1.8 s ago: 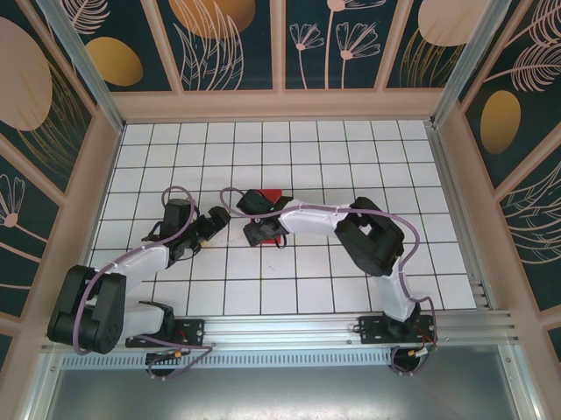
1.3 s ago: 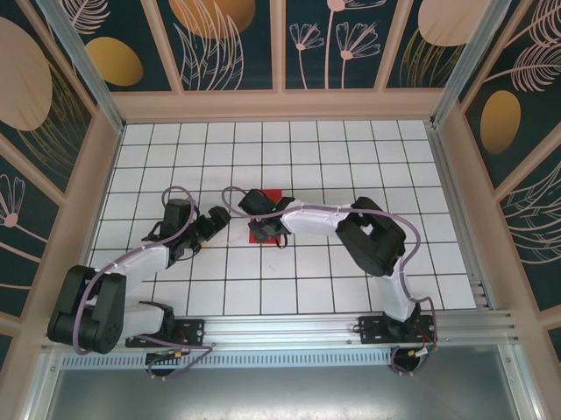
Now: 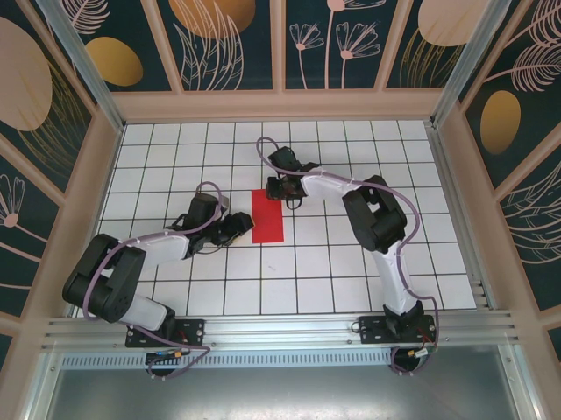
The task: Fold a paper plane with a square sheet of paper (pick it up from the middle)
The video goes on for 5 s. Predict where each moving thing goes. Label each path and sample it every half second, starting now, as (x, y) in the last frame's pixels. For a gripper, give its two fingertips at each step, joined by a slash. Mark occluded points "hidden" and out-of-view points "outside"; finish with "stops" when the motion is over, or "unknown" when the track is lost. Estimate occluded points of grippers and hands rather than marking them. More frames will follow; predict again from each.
robot's left gripper: (244, 232)/(253, 224) (246, 233)/(257, 224) (250, 237)/(263, 228) (252, 237)/(265, 229) (253, 236)/(267, 227) (255, 230)/(270, 222) (249, 229)/(265, 222) (254, 230)/(270, 224) (254, 229)/(271, 223) (261, 222)/(275, 217) (249, 222)/(265, 217)

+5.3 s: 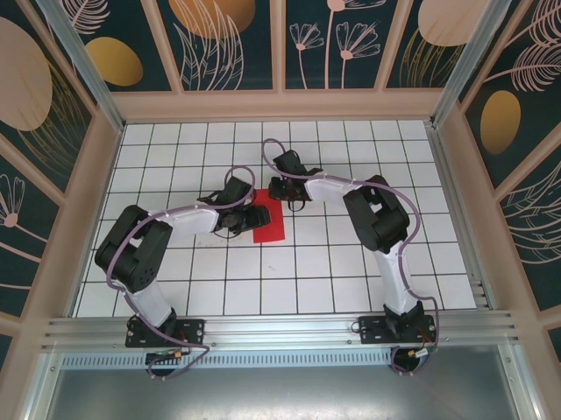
robot's left gripper: (250, 225)/(266, 220) (251, 224)/(267, 219) (255, 223)/(271, 218) (261, 223)/(276, 218) (238, 219)/(253, 212) (209, 228)/(224, 217) (208, 227)/(225, 215) (208, 227)/(225, 215) (210, 227)/(226, 215) (222, 221)/(236, 210) (231, 225)/(245, 215)
robot's right gripper: (273, 193)/(281, 194) (274, 193)/(281, 194) (274, 193)/(281, 194) (274, 193)/(281, 194) (273, 195)/(284, 195) (253, 226)/(273, 214) (254, 243)/(271, 223) (258, 240)/(272, 224) (262, 233)/(272, 223) stops

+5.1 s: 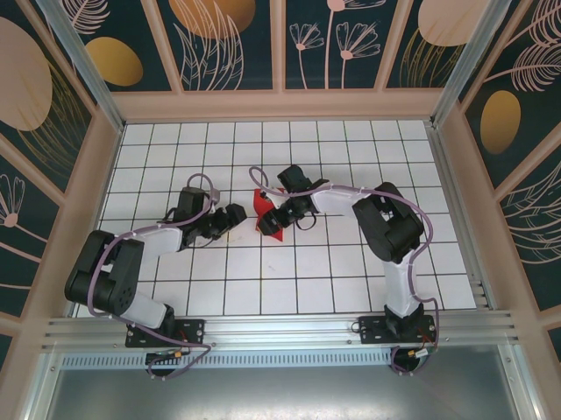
robot's left gripper: (232, 226)/(246, 216) (241, 224)/(253, 215) (245, 223)/(255, 215) (255, 222)/(264, 214) (256, 223)/(265, 216) (257, 223)/(261, 220) (257, 223)/(259, 222) (257, 223)/(261, 220) (264, 223)/(269, 219) (267, 217)/(273, 211) (267, 217)/(274, 211)
robot's right gripper: (262, 230)/(273, 223) (262, 231)/(274, 223) (265, 229)/(275, 223) (265, 229)/(275, 223) (262, 232)/(275, 222) (266, 225)/(277, 218) (269, 208)/(278, 205) (273, 204)/(282, 203) stops

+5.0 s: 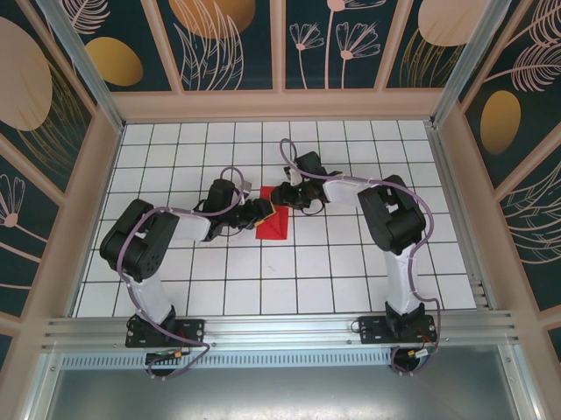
robot's left gripper: (267, 217)/(275, 211) (268, 215)/(273, 211) (269, 214)/(272, 211) (269, 214)/(273, 211) (270, 214)/(275, 210) (276, 206)/(280, 203) (275, 210)/(279, 206) (275, 212)/(279, 209) stops
robot's right gripper: (272, 202)/(281, 204) (279, 198)/(288, 200) (275, 208)/(282, 209) (279, 210)/(281, 210) (285, 211)/(286, 211) stops

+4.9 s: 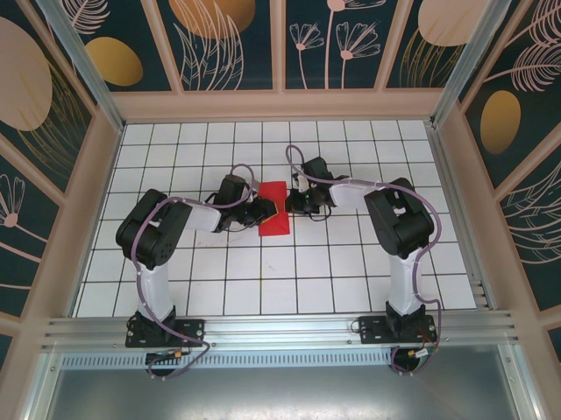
robot's right gripper: (287, 209)/(288, 209) (289, 206)/(298, 208) (283, 219)/(290, 220) (285, 222)/(287, 222) (285, 221)/(286, 221) (288, 218)/(289, 219) (287, 218)/(289, 219) (291, 205)/(296, 207) (281, 218)/(283, 219) (284, 224)/(286, 224) (281, 217)/(283, 218)

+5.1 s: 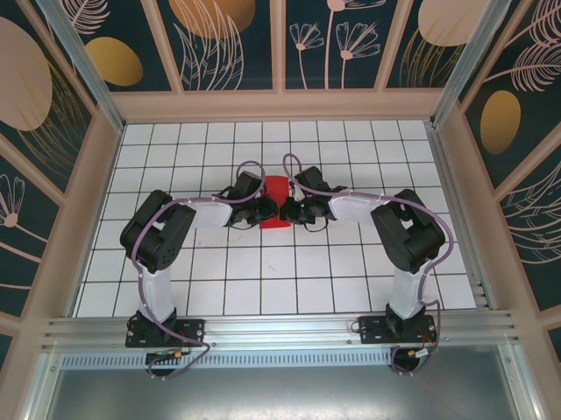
robot's left gripper: (273, 213)/(276, 211) (273, 213)/(276, 211) (273, 213)/(276, 211) (273, 213)/(276, 211) (272, 212)/(276, 210) (262, 205)/(266, 203) (256, 199)/(261, 197) (261, 192)/(265, 191) (280, 213)/(281, 213) stops
robot's right gripper: (281, 217)/(283, 218) (285, 223)/(287, 224) (291, 227)/(294, 227) (287, 221)/(289, 222) (288, 224)/(291, 225) stops

